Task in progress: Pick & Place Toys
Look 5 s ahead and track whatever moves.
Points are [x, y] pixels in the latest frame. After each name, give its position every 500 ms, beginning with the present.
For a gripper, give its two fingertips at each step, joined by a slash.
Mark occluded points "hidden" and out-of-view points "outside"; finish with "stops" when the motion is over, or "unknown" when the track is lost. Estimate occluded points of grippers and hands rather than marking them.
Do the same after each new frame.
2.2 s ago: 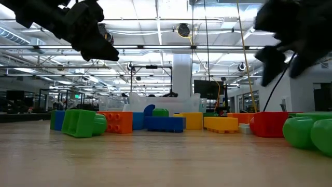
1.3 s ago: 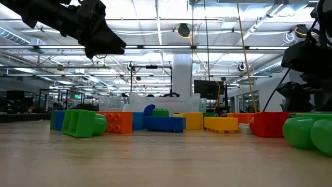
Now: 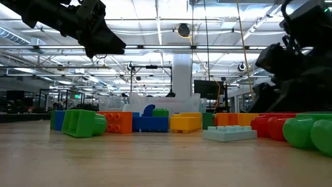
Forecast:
small yellow brick: [252, 121] [253, 108] [213, 67] [185, 39] [185, 41] [165, 46] hidden hidden hidden hidden hidden
orange sloped block: [227, 120] [227, 120] [227, 120] [227, 120] [227, 120] [227, 120] [227, 120] [227, 120] [225, 120] [223, 120] [220, 120]
robot's left gripper: [125, 52]/[127, 46] [126, 51]/[127, 45] [147, 32]/[148, 20] [178, 50]/[184, 28] [188, 49]/[193, 34] [171, 48]/[173, 42] [161, 87]/[167, 83] [160, 85]/[170, 78] stops
robot's right gripper: [261, 116]/[248, 115] [249, 102]/[245, 103] [206, 49]/[205, 49] [184, 39]/[184, 35] [184, 39]/[184, 35] [202, 40]/[205, 38] [212, 44]/[214, 43] [218, 66]/[216, 72] [232, 113]/[224, 110] [229, 122]/[224, 117] [224, 118]/[224, 116]

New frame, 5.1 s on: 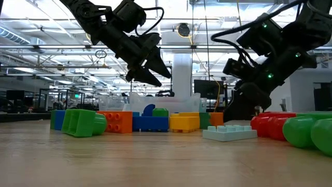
orange sloped block: [219, 119] hidden hidden [186, 107] [183, 109] [181, 110] [183, 90] [187, 58] [188, 41] [172, 54] [160, 84]
robot's left gripper: [162, 85]/[170, 77] [162, 85]/[170, 77] [162, 85]/[170, 77] [162, 85]/[170, 77] [162, 85]/[170, 77] [162, 85]/[171, 76] [163, 83]/[171, 76] [186, 53]/[188, 45] [188, 46]/[191, 38] [173, 48]/[175, 45] [159, 89]/[162, 89]
robot's right gripper: [222, 117]/[223, 115] [210, 107]/[211, 106] [216, 115]/[216, 115] [227, 103]/[227, 103] [207, 97]/[208, 97] [193, 122]/[196, 119] [199, 110]/[199, 109] [199, 63]/[199, 65] [195, 46]/[194, 48] [208, 55]/[208, 60] [212, 52]/[213, 58]

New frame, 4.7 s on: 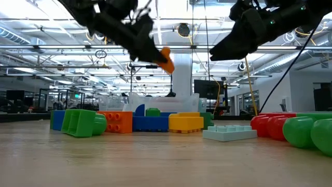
orange sloped block: [165, 61] [159, 91] hidden hidden hidden hidden hidden hidden hidden hidden hidden
dark green brick: hidden hidden hidden hidden hidden [309, 108] [241, 54] [201, 59] [193, 56] [185, 52] [179, 50]
red block: [276, 126] [276, 126] [276, 126] [276, 126] [271, 127] [266, 127] stops
robot's left gripper: [165, 64]/[167, 62] [156, 93]/[162, 93] [154, 78]/[164, 73] [159, 72]/[168, 64] [160, 70]/[170, 60] [160, 70]/[170, 61] [178, 56]/[185, 43] [186, 55]/[191, 45] [185, 60]/[189, 51] [187, 55]/[188, 52] [170, 54]/[172, 52]
robot's right gripper: [212, 52]/[212, 58] [213, 53]/[213, 58] [240, 39]/[225, 53] outside/[287, 112] outside/[289, 128] [318, 114]/[306, 115] [233, 56]/[231, 58] [198, 60]/[198, 61] [191, 55]/[191, 56] [191, 55]/[191, 56] [204, 55]/[204, 58]

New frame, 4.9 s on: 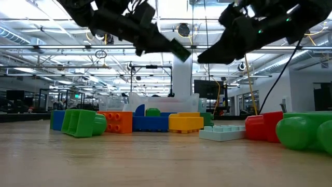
red block: [266, 127] [266, 127] [266, 127] [266, 127] [263, 127] [251, 115] [236, 86] [214, 63] [194, 55] [186, 58] [174, 69]
pale blue flat brick: [224, 133] [224, 133] [224, 133] [224, 133] [221, 133] [215, 133] [211, 132] stops
robot's left gripper: [173, 49]/[175, 46] [161, 80]/[163, 78] [156, 96]/[161, 94] [156, 92]/[166, 83] [161, 89]/[170, 77] [161, 87]/[171, 74] [162, 86]/[172, 73] [171, 68]/[180, 46] [187, 61]/[196, 36] [195, 60]/[200, 48] [180, 57]/[184, 50]
robot's right gripper: [200, 58]/[200, 61] [208, 54]/[207, 58] [209, 52]/[207, 57] [251, 64]/[234, 69] [271, 103]/[245, 105] [268, 131]/[239, 125] [256, 104]/[243, 102] [213, 64]/[212, 59] [195, 60]/[196, 55] [195, 58]/[195, 53] [202, 50]/[206, 47]

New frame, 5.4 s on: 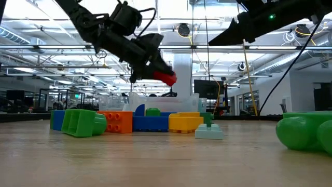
red block: [164, 77] [165, 87] [167, 98] [168, 106] stops
green two-stud block: [311, 132] [311, 132] [311, 132] [311, 132] [311, 132] [268, 127] [240, 122] [239, 122] [239, 122] [234, 118] [227, 113]
robot's left gripper: [168, 79]/[173, 75] [167, 99]/[172, 95] [164, 87]/[176, 75] [158, 61]/[164, 47] [157, 51]/[164, 34] [156, 51]/[164, 36] [157, 53]/[165, 40] [156, 56]/[163, 45] [156, 55]/[164, 44] [156, 58]/[164, 46] [165, 63]/[173, 49]
robot's right gripper: [212, 43]/[215, 42] [211, 42]/[213, 42] [213, 31]/[213, 32] [231, 5]/[223, 15] outside/[329, 14] [297, 114]/[293, 114] [246, 65]/[245, 65] [257, 105]/[248, 107] [246, 125]/[238, 122] [248, 116]/[245, 116] [247, 101]/[247, 101]

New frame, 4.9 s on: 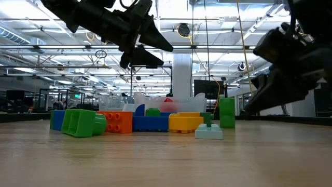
green two-stud block: [227, 113] [228, 113] [228, 113] [227, 113] [221, 95] [212, 71] [203, 47] [200, 42] [199, 42] [191, 49] [176, 82]
robot's left gripper: [164, 62]/[173, 49] [164, 63]/[172, 51] [164, 64]/[172, 51] [164, 64]/[172, 51] [165, 62]/[173, 48] [176, 35]/[181, 16] [185, 31]/[190, 16] [199, 36]/[206, 25] [199, 37]/[203, 33] [181, 33]/[185, 31] [175, 75]/[179, 73]
robot's right gripper: [247, 106]/[247, 106] [245, 90]/[244, 89] [239, 105]/[236, 105] [225, 112]/[224, 110] [221, 102]/[219, 100] [209, 51]/[209, 52] [199, 43]/[198, 45] [199, 39]/[198, 40] [199, 41]/[199, 42] [200, 39]/[200, 45] [203, 42]/[203, 47]

